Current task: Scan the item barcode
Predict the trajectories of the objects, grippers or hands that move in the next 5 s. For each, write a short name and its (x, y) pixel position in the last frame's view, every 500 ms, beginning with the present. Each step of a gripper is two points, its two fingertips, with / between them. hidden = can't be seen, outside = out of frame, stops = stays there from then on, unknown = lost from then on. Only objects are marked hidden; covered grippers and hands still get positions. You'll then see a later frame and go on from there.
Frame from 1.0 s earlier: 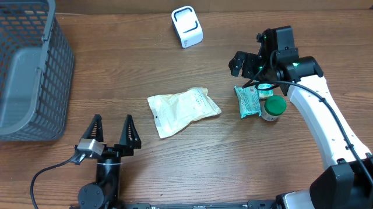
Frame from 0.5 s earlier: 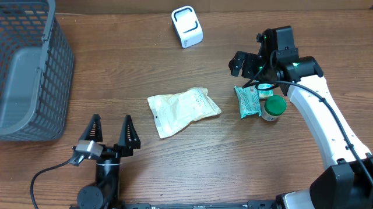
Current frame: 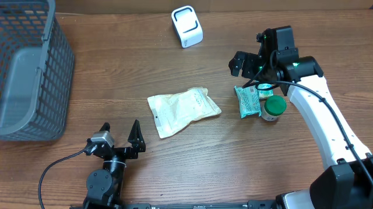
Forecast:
robot's right gripper: (232, 65)/(258, 71) (232, 65)/(258, 71) (232, 65)/(258, 71) (232, 65)/(258, 71) (232, 65)/(258, 71) (233, 65)/(259, 71) (242, 61)/(271, 67) (275, 88)/(309, 91) (288, 121)/(323, 121) (288, 138)/(321, 135) (284, 123)/(324, 111)

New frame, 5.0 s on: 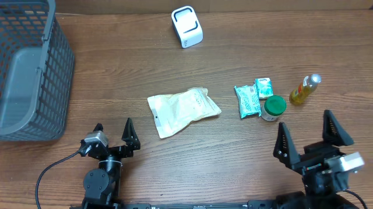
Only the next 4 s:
robot's right gripper: (284, 123)/(324, 111) (260, 120)/(294, 108) (253, 122)/(283, 111) (250, 124)/(280, 115) stops

